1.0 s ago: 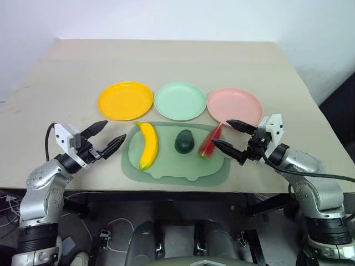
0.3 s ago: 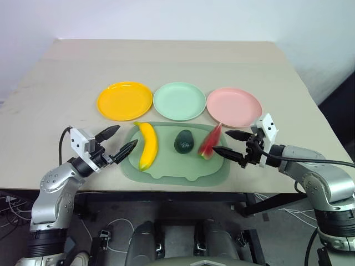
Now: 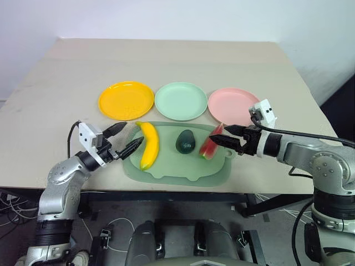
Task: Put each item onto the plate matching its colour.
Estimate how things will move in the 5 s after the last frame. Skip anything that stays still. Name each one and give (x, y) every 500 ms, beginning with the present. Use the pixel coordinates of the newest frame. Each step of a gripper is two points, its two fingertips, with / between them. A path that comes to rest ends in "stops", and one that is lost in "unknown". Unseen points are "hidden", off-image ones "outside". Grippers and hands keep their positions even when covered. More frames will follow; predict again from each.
red watermelon slice: (211, 143) (210, 143) (206, 142) (212, 133) (218, 124) (232, 97) (235, 101) (239, 99) (236, 103) stops
dark green avocado: (185, 142) (184, 142) (184, 142) (184, 142) (183, 142) (182, 142) (181, 142) (181, 142) (180, 142) (179, 142) (174, 125)
left gripper: (127, 122)/(144, 137) (134, 121)/(150, 136) (134, 122)/(150, 136) (131, 123)/(148, 137) (128, 124)/(146, 138) (122, 122)/(141, 136) (120, 121)/(139, 136) (122, 117)/(141, 132) (123, 120)/(141, 134) stops
right gripper: (209, 136)/(224, 127) (202, 136)/(220, 133) (197, 148)/(214, 141) (204, 140)/(219, 133) (211, 131)/(224, 125) (222, 103)/(234, 97) (210, 111)/(224, 103) (185, 123)/(201, 113) (171, 136)/(189, 130) (167, 148)/(184, 138) (165, 133)/(178, 123)

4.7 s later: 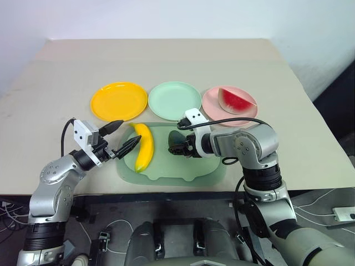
red watermelon slice: (235, 103) (234, 100) (233, 99) (234, 100) (235, 101) (235, 102) (239, 103) (239, 104) (239, 104) (241, 104) (242, 104)
dark green avocado: (177, 142) (171, 114) (165, 99) (162, 103) (162, 104) (162, 104) (165, 104) (165, 104) (165, 104) (167, 104) (168, 104)
yellow banana: (144, 146) (143, 147) (143, 147) (145, 146) (145, 146) (145, 146) (148, 146) (149, 145) (148, 140) (138, 116) (124, 94)
left gripper: (124, 121)/(141, 135) (123, 119)/(141, 134) (122, 118)/(141, 133) (117, 115)/(138, 128) (108, 109)/(133, 119) (110, 135)/(138, 138) (122, 135)/(151, 137) (133, 133)/(159, 135) (138, 135)/(158, 136) (132, 115)/(149, 115) (118, 94)/(134, 93)
right gripper: (168, 150)/(183, 140) (162, 122)/(175, 112) (157, 106)/(169, 94) (160, 108)/(174, 93) (172, 108)/(191, 95) (197, 123)/(212, 105) (199, 135)/(212, 115) (200, 137)/(214, 117) (199, 139)/(212, 118) (195, 139)/(208, 118) (192, 137)/(205, 115)

